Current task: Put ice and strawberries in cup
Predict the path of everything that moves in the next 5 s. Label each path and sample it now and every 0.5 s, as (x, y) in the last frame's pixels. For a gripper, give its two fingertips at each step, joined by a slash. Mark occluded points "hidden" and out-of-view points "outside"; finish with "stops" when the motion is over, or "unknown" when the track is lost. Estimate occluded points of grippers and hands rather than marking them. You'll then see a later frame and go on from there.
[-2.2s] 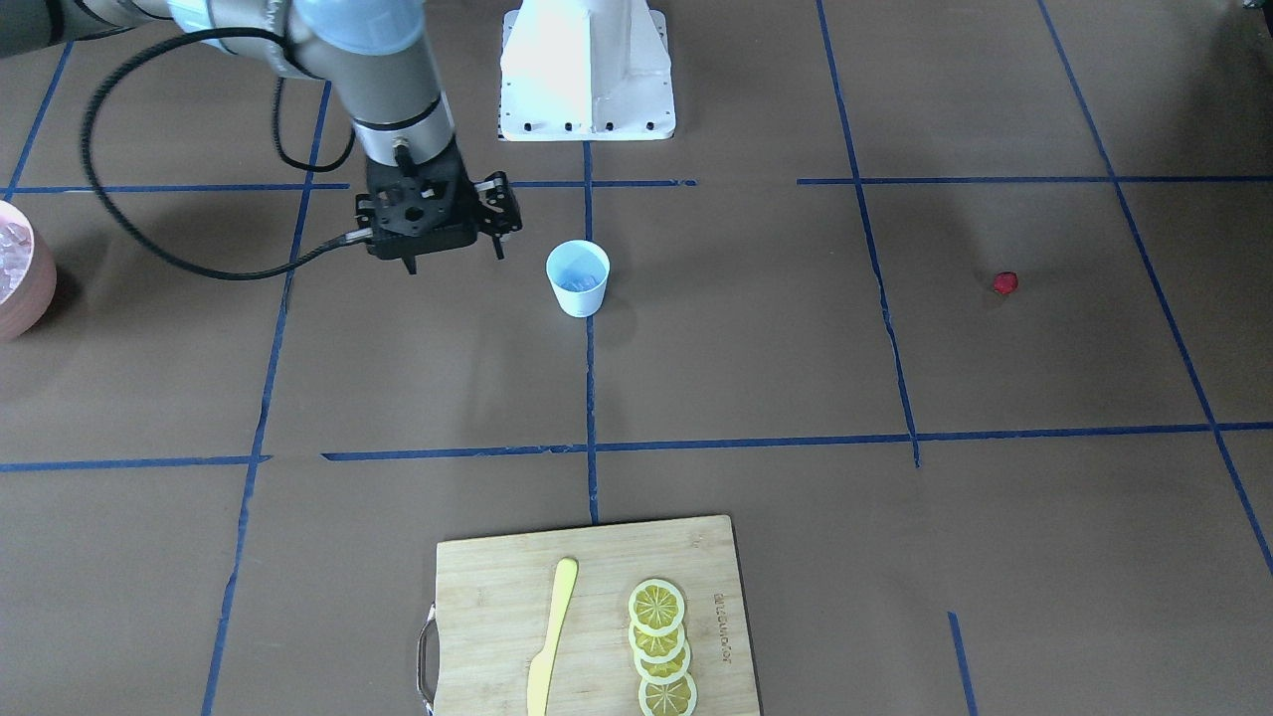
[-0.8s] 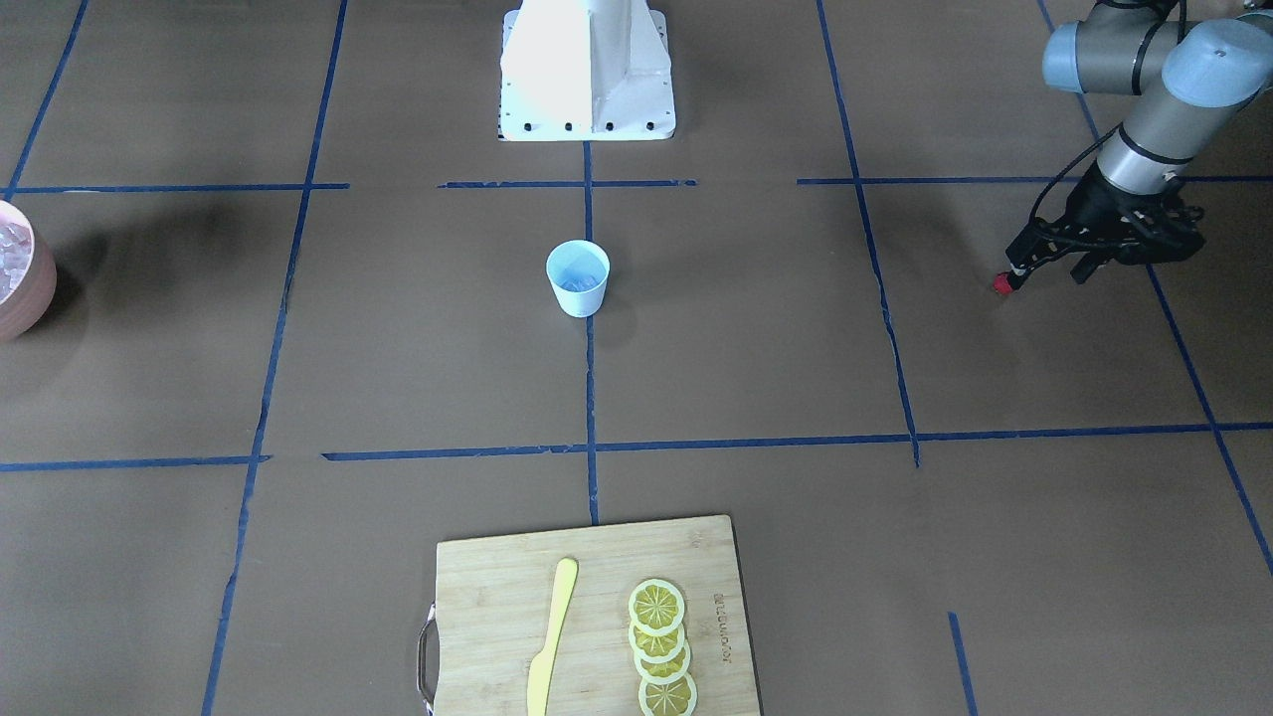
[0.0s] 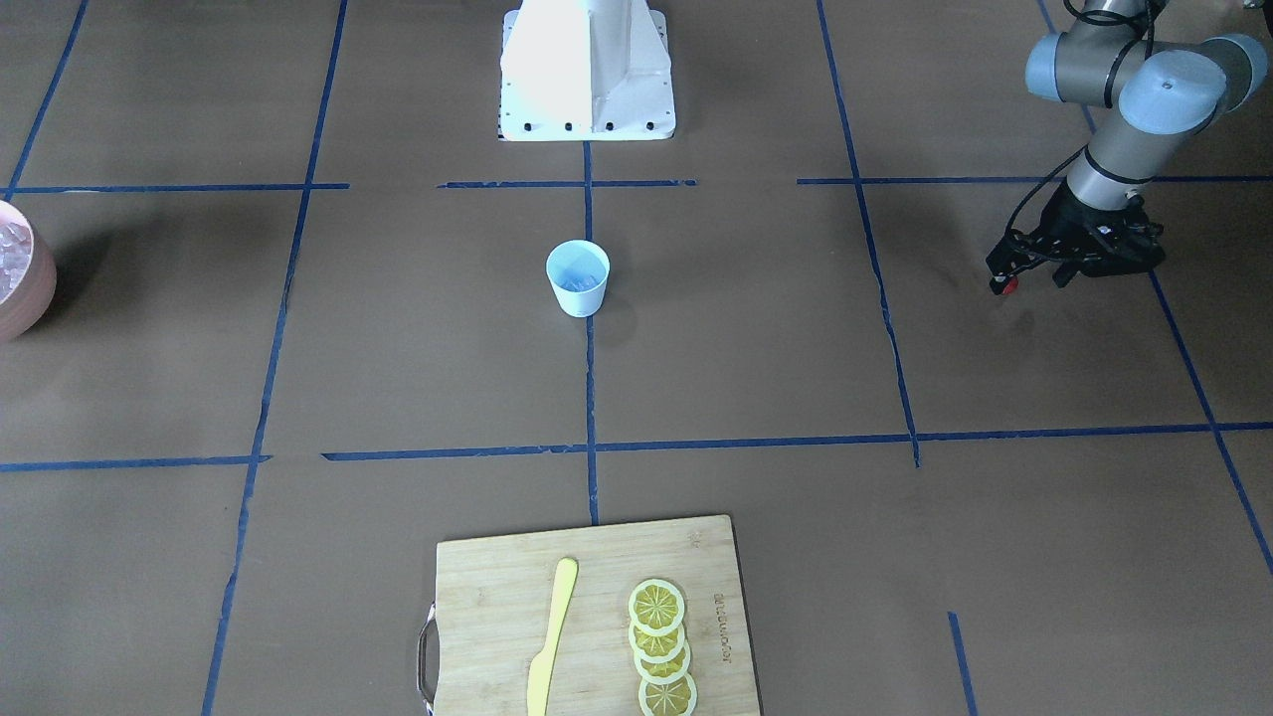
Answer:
red strawberry: (1005, 282) (1006, 283) (1008, 284) (997, 277) (976, 264) (926, 254) (812, 250) (698, 247) (609, 247) (587, 254) (572, 265)
right gripper: (997, 290)/(1060, 284) (997, 290)/(1047, 285) (997, 289)/(1033, 286) (985, 282)/(1014, 279) (962, 269)/(991, 266) (912, 260)/(940, 256) (798, 257)/(826, 253) (684, 255)/(712, 251) (595, 254)/(623, 250) (573, 258)/(602, 255) (554, 261)/(594, 257)

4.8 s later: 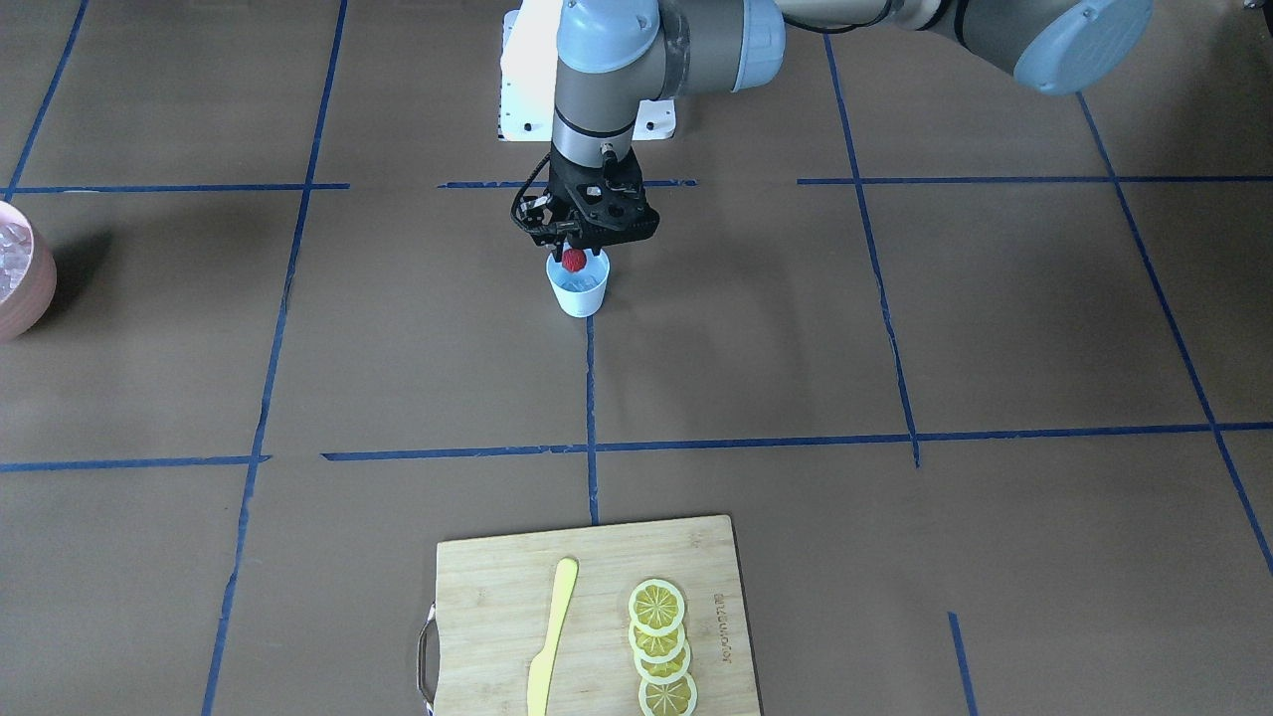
right gripper: (559, 261)/(589, 259) (545, 261)/(603, 253) (624, 269)/(686, 260) (752, 285)/(819, 275) (926, 296)/(998, 286) (1088, 305)/(1164, 295) (1162, 310)/(1239, 298) outside outside outside outside

